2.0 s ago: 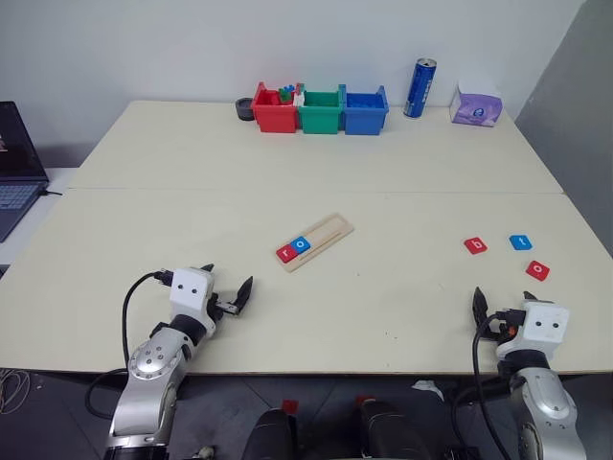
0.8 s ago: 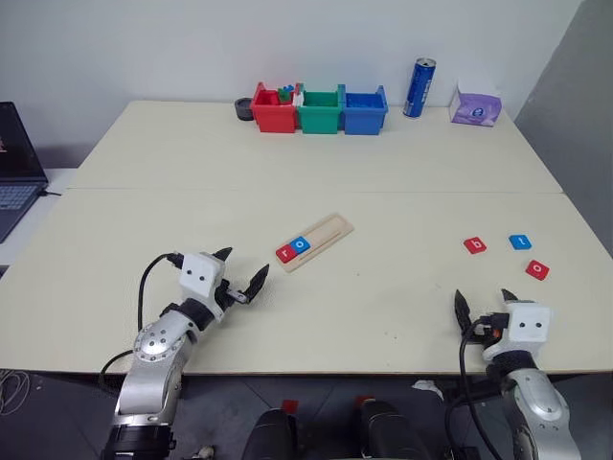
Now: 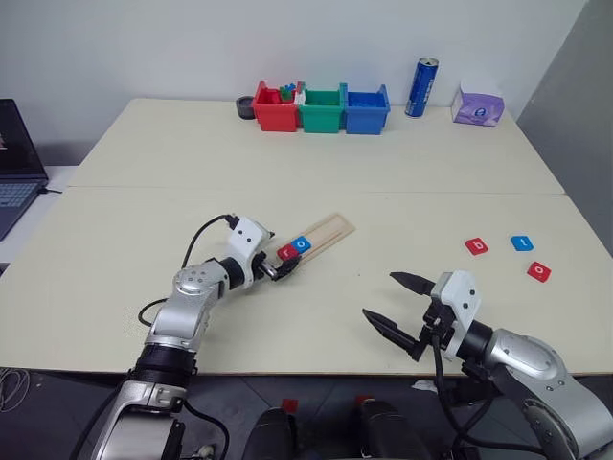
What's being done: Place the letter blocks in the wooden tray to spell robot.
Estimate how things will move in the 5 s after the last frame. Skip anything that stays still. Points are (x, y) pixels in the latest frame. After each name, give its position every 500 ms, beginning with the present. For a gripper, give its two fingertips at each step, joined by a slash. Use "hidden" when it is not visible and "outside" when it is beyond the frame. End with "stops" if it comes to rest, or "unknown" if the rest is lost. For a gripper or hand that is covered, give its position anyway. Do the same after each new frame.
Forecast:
wooden tray: (314, 242) (314, 242) (314, 243) (330, 260) (368, 303) (374, 309) stops
red letter r block: (286, 253) (286, 253) (287, 254) (301, 267) (331, 299) (336, 303) stops
blue letter o block: (301, 245) (301, 245) (301, 246) (315, 261) (350, 299) (355, 304) stops
red letter b block: (476, 245) (476, 245) (476, 245) (476, 245) (476, 245) (476, 245) (476, 245) (475, 245) (474, 244) (467, 285) (464, 306)
left gripper: (275, 234)/(302, 256) (284, 242)/(308, 267) (285, 243)/(308, 266) (299, 256)/(315, 281) (337, 285)/(339, 321) (336, 280)/(338, 319) (326, 268)/(330, 309) (319, 270)/(322, 314) (310, 277)/(309, 325) (307, 285)/(305, 334) (307, 290)/(303, 339)
right gripper: (362, 309)/(389, 274) (360, 313)/(388, 277) (358, 318)/(385, 280) (374, 323)/(400, 285) (413, 337)/(437, 297) (431, 310)/(459, 279) (450, 269)/(486, 251) (461, 250)/(493, 240) (464, 248)/(486, 241) (456, 289)/(479, 281) (450, 303)/(480, 294)

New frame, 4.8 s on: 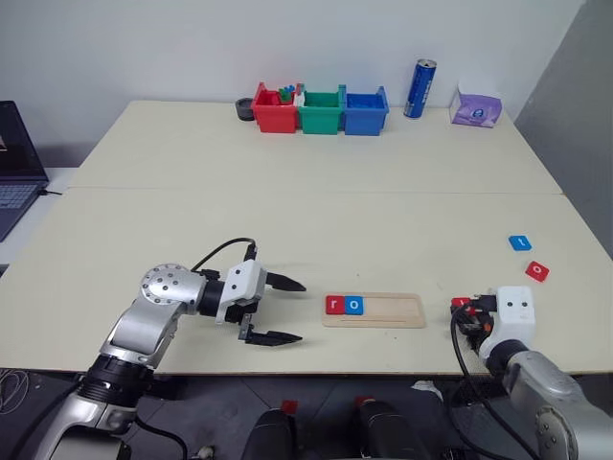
red letter b block: (464, 306) (464, 307) (464, 308) (434, 305) (397, 303) (378, 301) (378, 304) stops
left gripper: (306, 289)/(303, 338) (307, 292)/(303, 340) (308, 294)/(304, 342) (302, 291)/(299, 339) (294, 288)/(293, 334) (290, 286)/(290, 332) (292, 288)/(292, 334) (295, 290)/(295, 337) stops
right gripper: (451, 309)/(475, 301) (448, 295)/(487, 283) (453, 316)/(473, 284) (427, 318)/(438, 287) (392, 314)/(398, 288) (374, 313)/(376, 290) (374, 318)/(376, 286) (374, 322)/(376, 282) (375, 313)/(380, 271) (382, 310)/(388, 269) (389, 307)/(397, 266)

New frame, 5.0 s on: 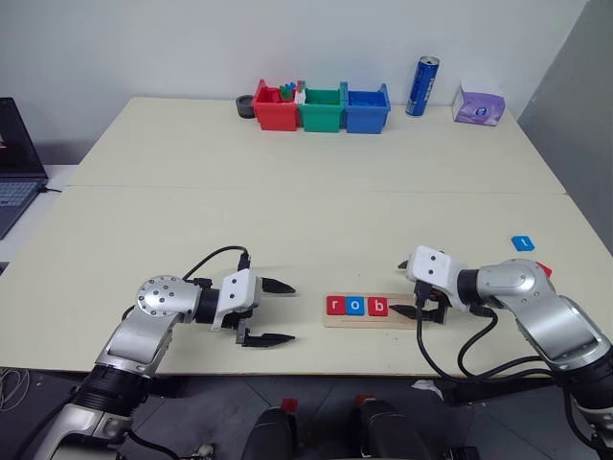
wooden tray: (374, 310) (372, 310) (371, 311) (371, 311) (368, 310) (367, 310) (364, 310) stops
red letter r block: (336, 305) (334, 304) (333, 304) (333, 304) (330, 304) (328, 304) stops
blue letter o block: (355, 306) (353, 305) (351, 305) (352, 304) (348, 304) (347, 304) stops
red letter b block: (377, 307) (373, 306) (371, 306) (371, 306) (367, 305) (366, 305) stops
red letter o block: (540, 271) (540, 271) (540, 271) hidden (533, 266) (509, 275) (457, 300) (440, 311) (442, 312) (434, 310) (421, 305)
right gripper: (389, 307)/(397, 266) (388, 303)/(397, 263) (409, 286)/(427, 253) (474, 258)/(510, 244) (505, 263)/(535, 257) (497, 276)/(521, 271) (446, 303)/(469, 296) (427, 304)/(461, 295) (424, 317)/(451, 290) (416, 325)/(427, 292) (404, 316)/(410, 291)

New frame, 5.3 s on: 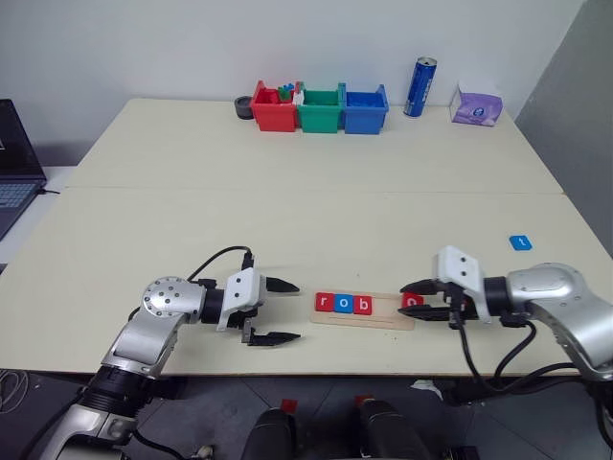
red letter o block: (413, 302) (396, 304) (389, 306) (387, 308) (387, 308) (387, 307) (386, 307) (386, 307) (384, 307) (380, 306) (378, 306)
right gripper: (397, 310)/(399, 290) (382, 313)/(384, 294) (375, 314)/(377, 295) (374, 325)/(378, 287) (393, 322)/(395, 308) (392, 322)/(393, 319) (385, 312)/(387, 309) (390, 310)/(392, 306) (395, 308)/(397, 305) (389, 307)/(390, 304) (420, 283)/(434, 279)

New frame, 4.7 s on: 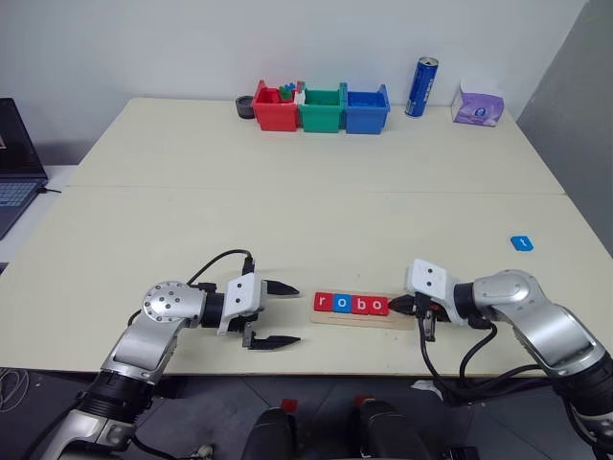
blue letter t block: (521, 243) (521, 243) (521, 243) (520, 242) (510, 255) (481, 288) (461, 308) (460, 308) (461, 309) (451, 307) (420, 306)
right gripper: (387, 307)/(389, 304) (442, 268)/(464, 263) (496, 229)/(538, 222) (500, 237)/(534, 235) (493, 254)/(521, 252) (466, 288)/(492, 283) (444, 308)/(474, 298) (440, 326)/(462, 297) (443, 330)/(457, 296) (441, 321)/(449, 296) (415, 316)/(419, 295)

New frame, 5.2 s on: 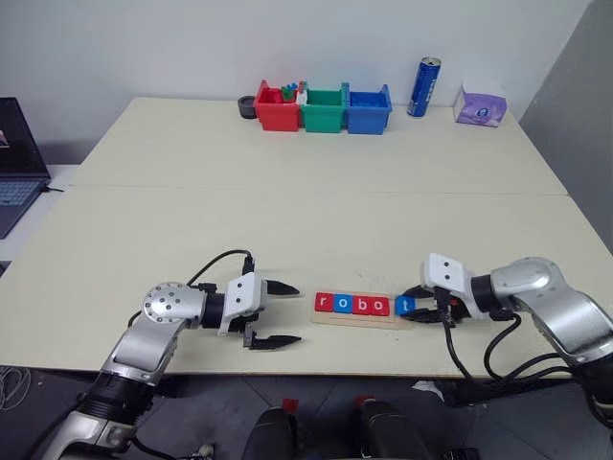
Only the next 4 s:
right gripper: (399, 316)/(402, 294) (397, 318)/(397, 296) (394, 328)/(395, 288) (402, 327)/(407, 285) (401, 322)/(406, 292) (399, 324)/(402, 310) (398, 322)/(399, 317) (404, 325)/(405, 309) (410, 327)/(411, 301)

